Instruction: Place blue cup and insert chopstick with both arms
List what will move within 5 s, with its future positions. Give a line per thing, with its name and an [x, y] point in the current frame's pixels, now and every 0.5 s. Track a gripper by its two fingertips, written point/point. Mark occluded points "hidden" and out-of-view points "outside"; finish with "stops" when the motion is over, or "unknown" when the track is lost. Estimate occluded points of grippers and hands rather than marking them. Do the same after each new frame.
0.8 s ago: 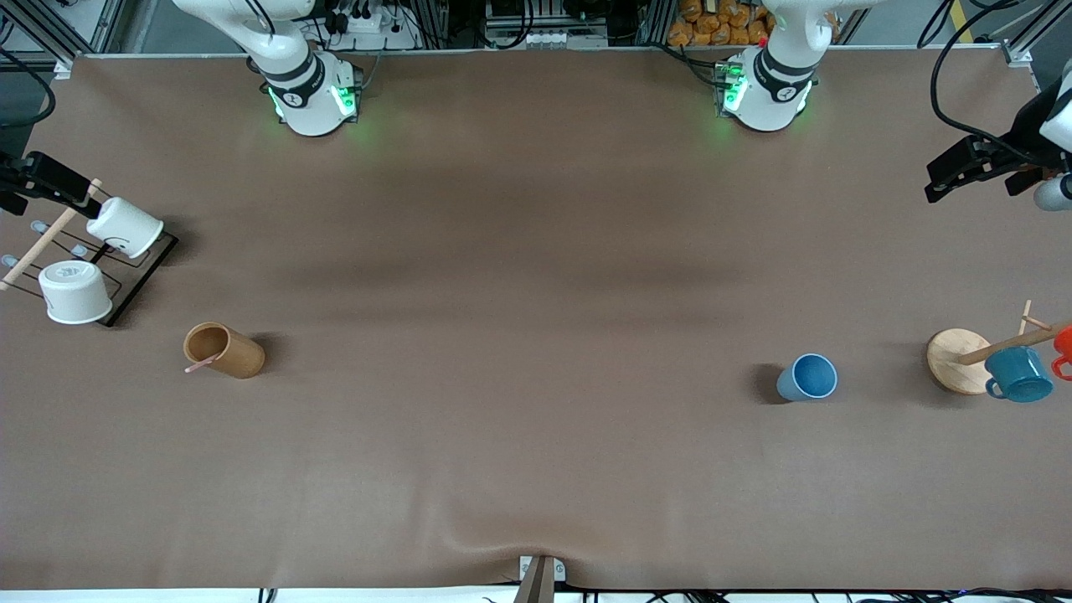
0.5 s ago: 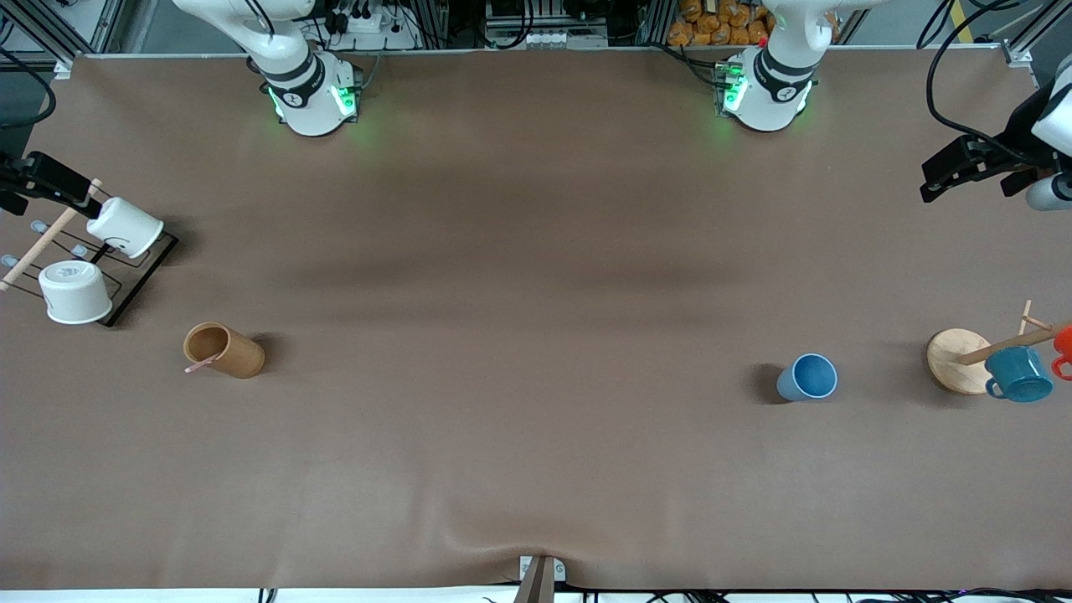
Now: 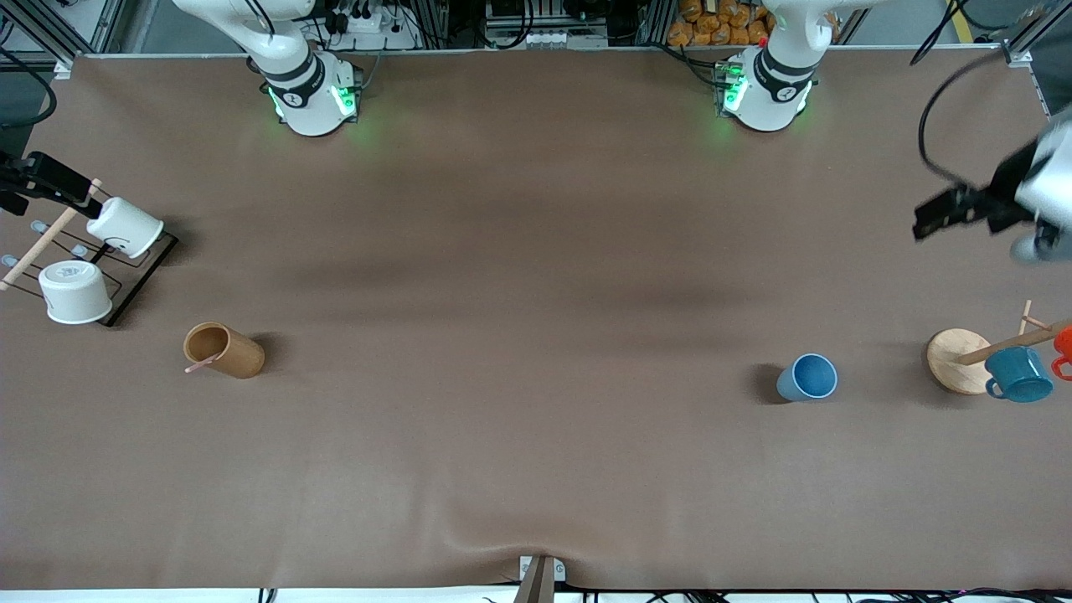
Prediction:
blue cup: [807, 379] [807, 379] [807, 379] [806, 378] [776, 365] [726, 345] [596, 294] [529, 268] hidden [528, 268] [528, 268]
robot's left gripper: [918, 234]/[988, 227] [866, 327]/[921, 321] [839, 361]/[887, 355] [819, 374]/[860, 369] [821, 374]/[827, 373] [744, 342]/[746, 341] [584, 271]/[586, 271] [536, 256]/[538, 255] [538, 283]/[571, 273] [769, 291]/[830, 266] [896, 274]/[965, 258]
robot's right gripper: [31, 209]/[97, 212] [39, 214]/[105, 217] [136, 287]/[195, 285] [162, 363]/[218, 362] [175, 380]/[228, 378] [181, 362]/[233, 361] [189, 366]/[226, 365] [194, 373]/[227, 372] [195, 367]/[227, 367] stops

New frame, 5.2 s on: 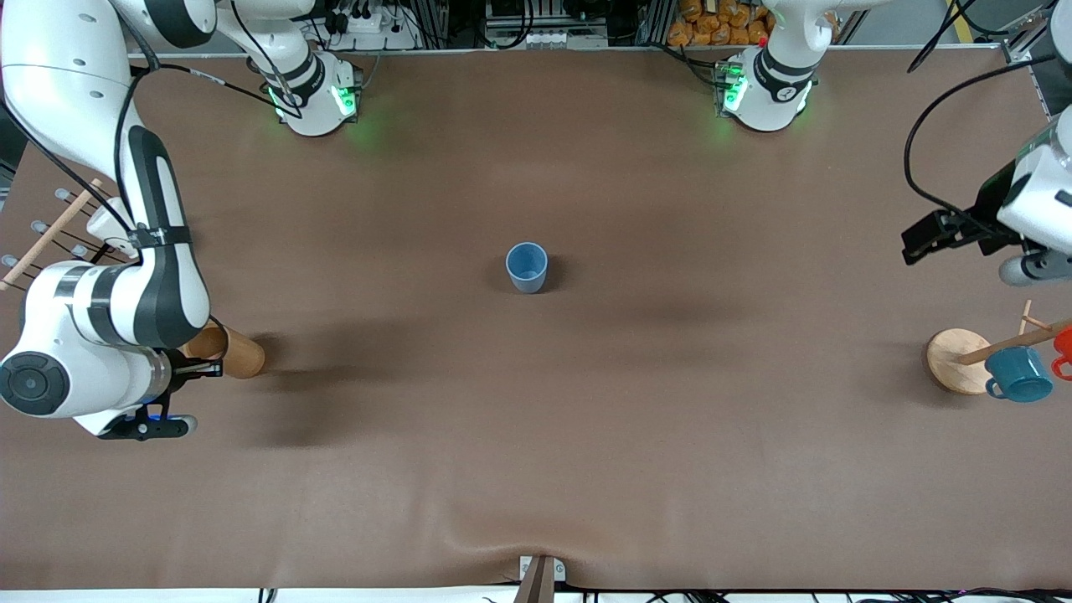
pink chopstick: hidden hidden hidden [166, 332] [221, 320] hidden [523, 253] hidden hidden hidden hidden
robot's left gripper: [909, 259]/[979, 249] [902, 239]/[974, 235] [900, 239]/[971, 235] [907, 238]/[979, 234] [927, 237]/[1000, 234] [930, 237]/[1003, 234] [930, 237]/[1004, 233] [930, 237]/[1003, 233] [929, 237]/[1003, 233] [928, 235]/[1001, 231] [921, 231]/[995, 228]
robot's right gripper: [204, 365]/[219, 364] [209, 363]/[215, 363] [204, 361]/[210, 361] [157, 348]/[164, 347] [223, 320]/[229, 318] [435, 276]/[440, 273] [521, 238]/[526, 236] [523, 253]/[528, 251] [520, 261]/[541, 253] [442, 274]/[498, 260] [232, 287]/[296, 277]

